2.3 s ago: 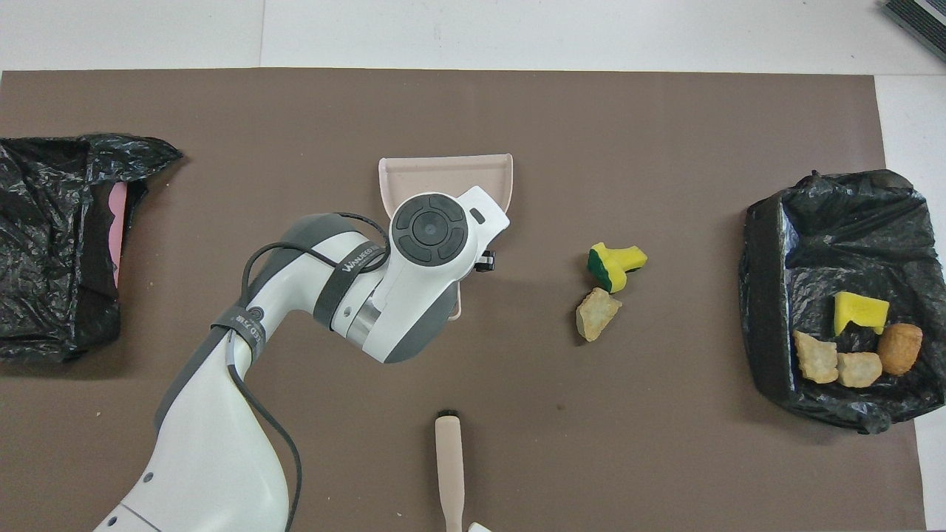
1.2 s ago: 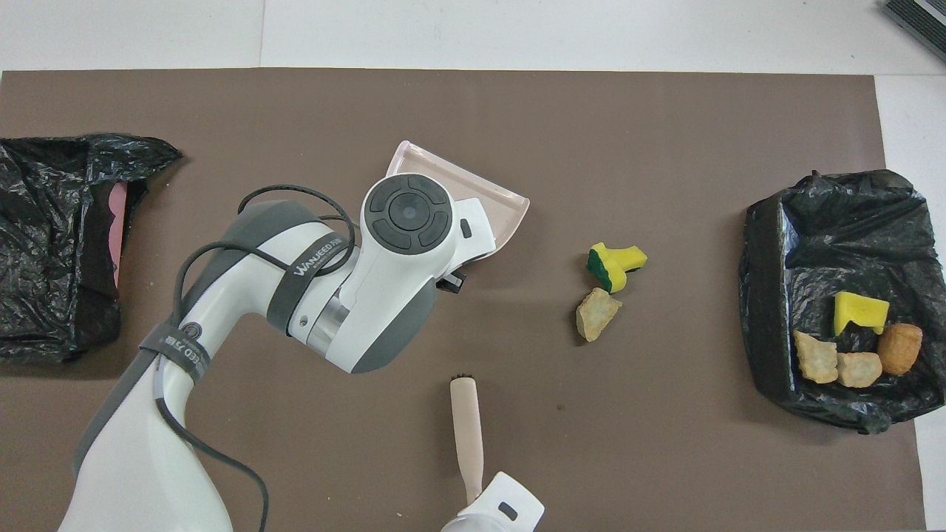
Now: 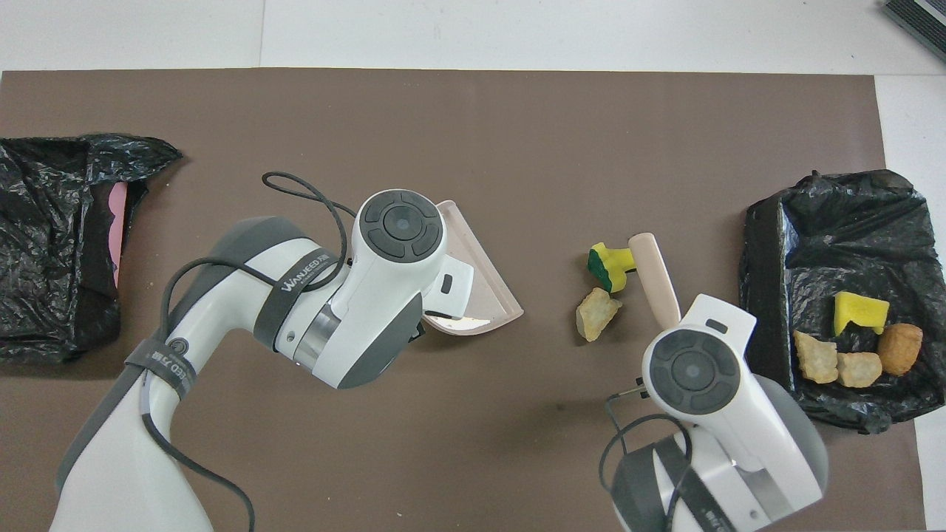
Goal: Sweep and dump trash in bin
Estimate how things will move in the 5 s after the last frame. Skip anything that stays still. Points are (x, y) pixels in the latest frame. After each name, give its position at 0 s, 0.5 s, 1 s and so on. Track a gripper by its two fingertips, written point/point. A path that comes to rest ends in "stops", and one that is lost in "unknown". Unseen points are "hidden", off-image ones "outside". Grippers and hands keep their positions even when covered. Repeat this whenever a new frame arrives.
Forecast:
pale pink dustpan: (440, 282) (448, 301) (458, 314) (460, 320) (461, 321) (461, 321) (461, 321) (461, 321) (461, 321) (438, 301) (391, 275)
beige hand brush: (671, 319) (697, 299) (644, 318) (561, 343) (545, 347) (574, 326) (591, 307) (551, 324) (547, 328) (584, 355) (595, 381)
yellow-green sponge piece: (606, 267) (606, 267) (572, 284) (515, 293) (491, 295) (489, 294) (488, 296) (484, 304) (484, 305) (461, 288) (417, 264)
yellow-green sponge piece: (627, 259) (627, 259) (590, 247) (520, 257) (494, 262) (491, 263) (487, 266) (473, 275) (469, 276) (447, 256) (408, 230)
tan bread-like chunk: (597, 313) (597, 313) (597, 313) (526, 335) (503, 346) (507, 343) (508, 343) (505, 344) (506, 342) (481, 326) (437, 307)
robot's left gripper: (394, 316)/(384, 298) (399, 337)/(390, 319) (402, 352)/(394, 333) (401, 355)/(394, 336) (403, 354)/(397, 335) (405, 353)/(398, 334) (405, 353)/(398, 334) (405, 353)/(398, 334) (405, 350)/(398, 331) (361, 317)/(356, 297) (234, 271)/(232, 249)
robot's right gripper: (703, 367)/(686, 371) (721, 343)/(705, 348) (642, 371)/(627, 375) (571, 397)/(557, 400) (546, 408)/(532, 411) (620, 368)/(606, 374) (607, 340)/(595, 349) (565, 374)/(552, 380) (614, 379)/(598, 384) (620, 433)/(602, 435) (568, 458)/(550, 459)

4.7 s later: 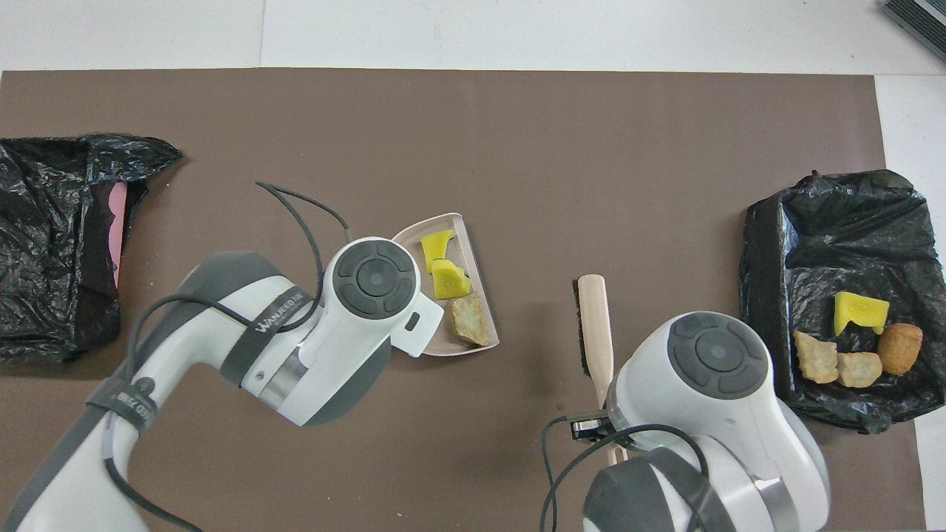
pale pink dustpan: (426, 291) (374, 267) (113, 253) (46, 251) hidden hidden hidden hidden (4, 250) (298, 240) (364, 230)
beige hand brush: (602, 369) (591, 387) (490, 440) (496, 443) (504, 441) stops
yellow-green sponge piece: (449, 279) (400, 256) (139, 244) (56, 241) hidden hidden (10, 232) (10, 232) hidden (10, 232) (10, 232)
yellow-green sponge piece: (436, 247) (393, 221) (139, 204) (50, 201) hidden hidden (0, 256) (0, 256) hidden (0, 256) (0, 256)
tan bread-like chunk: (469, 318) (421, 302) (160, 295) (89, 287) hidden hidden (18, 315) (13, 316) (13, 316) hidden (13, 316)
robot's left gripper: (327, 300)/(323, 279) (170, 263)/(169, 240) outside outside outside outside outside outside (72, 314)/(56, 298) (272, 303)/(253, 295) (403, 271)/(382, 268)
robot's right gripper: (618, 444)/(600, 445) (531, 472)/(514, 472) (501, 492)/(485, 492) (515, 497)/(499, 497) (516, 494)/(500, 494) (531, 456)/(475, 458) (571, 374)/(510, 368) (588, 343)/(524, 337) (676, 299)/(610, 295) (811, 265)/(740, 252) outside/(893, 242)

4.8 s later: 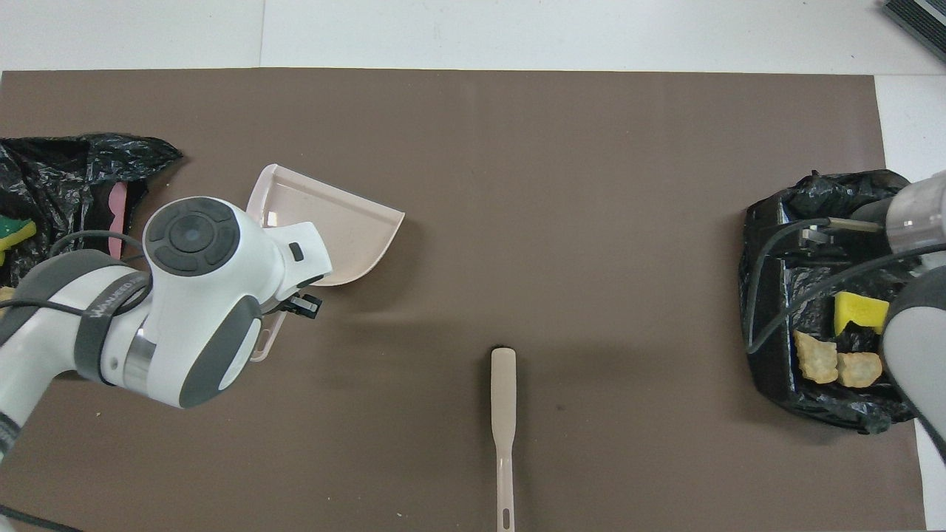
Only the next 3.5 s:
pale pink dustpan: (319, 239) (442, 213) (476, 213) (490, 218) stops
robot's left gripper: (355, 287)/(335, 282) (452, 262)/(432, 261) (493, 263)/(475, 263) (501, 269)/(482, 268) (502, 264)/(468, 263) (453, 242)/(391, 243) (309, 233)/(235, 225) (138, 252)/(50, 235)
robot's right gripper: (910, 257)/(834, 248) outside/(908, 240) outside/(895, 262) outside/(889, 263) outside/(887, 266) outside/(882, 268) stops

